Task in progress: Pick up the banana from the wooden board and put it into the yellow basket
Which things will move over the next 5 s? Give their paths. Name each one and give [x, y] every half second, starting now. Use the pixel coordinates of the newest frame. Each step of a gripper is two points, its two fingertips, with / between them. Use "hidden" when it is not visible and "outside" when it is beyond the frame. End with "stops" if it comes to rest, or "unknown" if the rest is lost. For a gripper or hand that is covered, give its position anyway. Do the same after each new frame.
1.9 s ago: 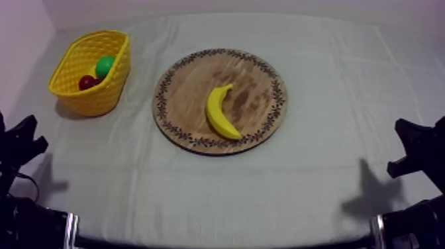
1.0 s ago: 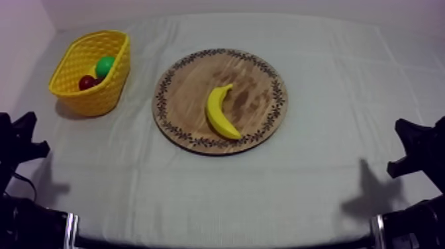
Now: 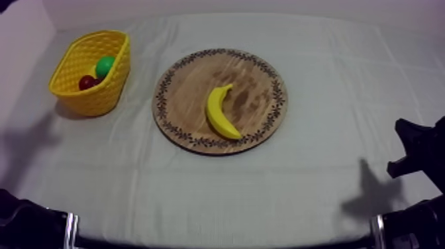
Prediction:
robot's left gripper: outside outside outside [185, 31]/[185, 31] [187, 54]/[187, 54] [171, 58]/[207, 61] [166, 66]/[212, 71] [175, 89]/[218, 96] [186, 99]/[225, 104] [190, 105]/[226, 111] [196, 108]/[224, 114]

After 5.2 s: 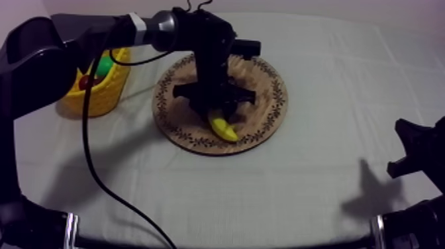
yellow banana: [219, 115] [218, 112] [175, 93] [133, 75] [99, 56] [80, 38] [72, 35] [79, 52] [83, 61] [86, 72] [87, 79]
robot's left gripper: [200, 109]/[221, 114] [202, 105]/[218, 109] [186, 87]/[203, 91] [131, 56]/[148, 58] [77, 65]/[94, 68] [61, 32]/[77, 31] [61, 39]/[76, 36] [72, 59]/[86, 58] [75, 63]/[90, 62] [65, 60]/[96, 57] [63, 34]/[78, 32]

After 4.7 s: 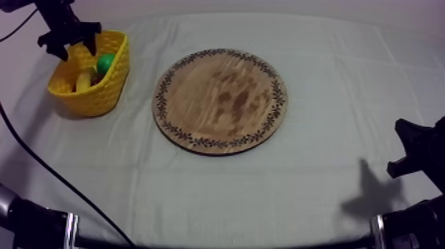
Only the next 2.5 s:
robot's left gripper: [64, 56]/[94, 53] [59, 19]/[63, 18] [25, 2]/[26, 2] outside [5, 95]/[5, 95] [27, 118]/[27, 118]

